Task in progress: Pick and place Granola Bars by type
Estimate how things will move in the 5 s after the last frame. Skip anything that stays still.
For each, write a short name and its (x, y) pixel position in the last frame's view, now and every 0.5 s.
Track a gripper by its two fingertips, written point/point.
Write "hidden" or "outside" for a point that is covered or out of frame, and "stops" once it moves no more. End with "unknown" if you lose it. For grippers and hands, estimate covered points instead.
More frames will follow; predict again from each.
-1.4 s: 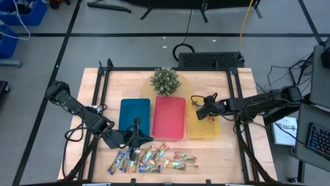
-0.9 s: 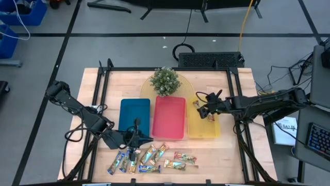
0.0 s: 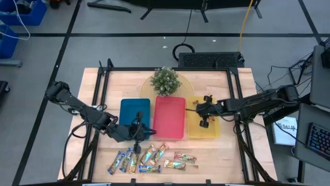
robot's left gripper: (158, 131)/(158, 132) (160, 125)/(160, 127) (161, 126)/(160, 127) (160, 127)/(160, 129) (161, 132)/(161, 134) (158, 146)/(158, 147) (150, 158)/(150, 158) (146, 161)/(145, 161) (159, 152)/(158, 152) (159, 156)/(159, 157) (161, 157)/(161, 158)
robot's right gripper: (196, 112)/(196, 112) (193, 108)/(193, 108) (196, 102)/(196, 102) (197, 100)/(197, 100) (200, 107)/(200, 107) (217, 132)/(217, 132) (225, 138)/(225, 138) (228, 139)/(228, 139) (225, 140)/(225, 140) (226, 141)/(226, 141) (238, 142)/(238, 142)

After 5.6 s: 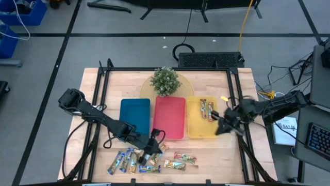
robot's left gripper: (164, 152)/(163, 153) (165, 145)/(165, 146) (152, 146)/(152, 146) (141, 128)/(141, 129) (138, 123)/(138, 123) (138, 121)/(138, 123) stops
robot's right gripper: (214, 134)/(214, 134) (205, 125)/(205, 125) (206, 128)/(206, 128) (205, 126)/(205, 126) (204, 120)/(204, 120) (194, 131)/(194, 131) (187, 160)/(187, 160) (187, 167)/(188, 159) (188, 164)/(189, 154) (190, 160)/(192, 151) (192, 158)/(192, 155)

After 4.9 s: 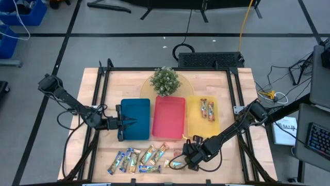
red-ended granola bar: (185, 154) (185, 145) (191, 130) (200, 114) (201, 112) (200, 112) (198, 113) (196, 116) stops
robot's right gripper: (192, 157)/(193, 153) (188, 160)/(189, 158) (194, 135)/(195, 133) (204, 116)/(206, 116) (202, 115)/(204, 115) (200, 115)/(201, 115) (198, 117)/(202, 116) (198, 115)/(202, 114) (204, 108)/(205, 105) (211, 110)/(211, 110) (213, 108)/(213, 108)

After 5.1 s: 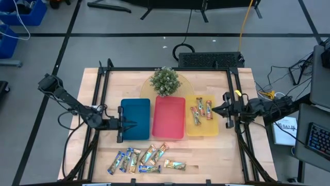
blue-ended granola bar: (116, 162) (116, 162) (116, 162) (116, 162) (116, 162) (116, 162) (116, 162) (116, 162) (117, 162) (120, 161) (124, 156)
robot's left gripper: (137, 123)/(137, 125) (137, 126)/(137, 128) (135, 128)/(135, 128) (140, 129)/(140, 129) (115, 145)/(116, 146) (112, 158)/(115, 160) (110, 159)/(117, 166) (111, 161)/(116, 168) (114, 163)/(117, 166) (117, 162)/(119, 164) (123, 159)/(126, 161)

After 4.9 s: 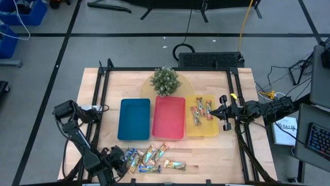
blue-ended granola bar: (122, 160) (133, 143) (133, 128) (134, 118) (134, 118) (135, 121) stops
robot's left gripper: (121, 160)/(124, 162) (134, 143)/(136, 145) (130, 118)/(133, 119) (134, 120)/(137, 121) (133, 120)/(135, 120) (133, 124)/(138, 125) (131, 121)/(140, 125) (127, 132)/(135, 137) (130, 164)/(135, 171) (125, 160)/(131, 166) (124, 156)/(130, 162)

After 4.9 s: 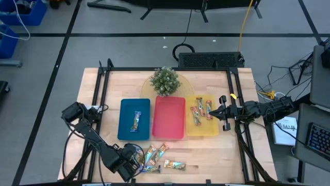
blue-ended granola bar: (131, 158) (131, 158) (131, 158) hidden hidden hidden hidden hidden hidden hidden (138, 139)
robot's left gripper: (124, 156)/(130, 162) (125, 155)/(131, 162) (126, 154)/(132, 161) (130, 150)/(135, 156) (131, 148)/(136, 154) (128, 148)/(134, 154) (123, 150)/(129, 156) (125, 149)/(130, 155) (126, 151)/(130, 155) (131, 152)/(133, 155) (140, 154)/(142, 158)

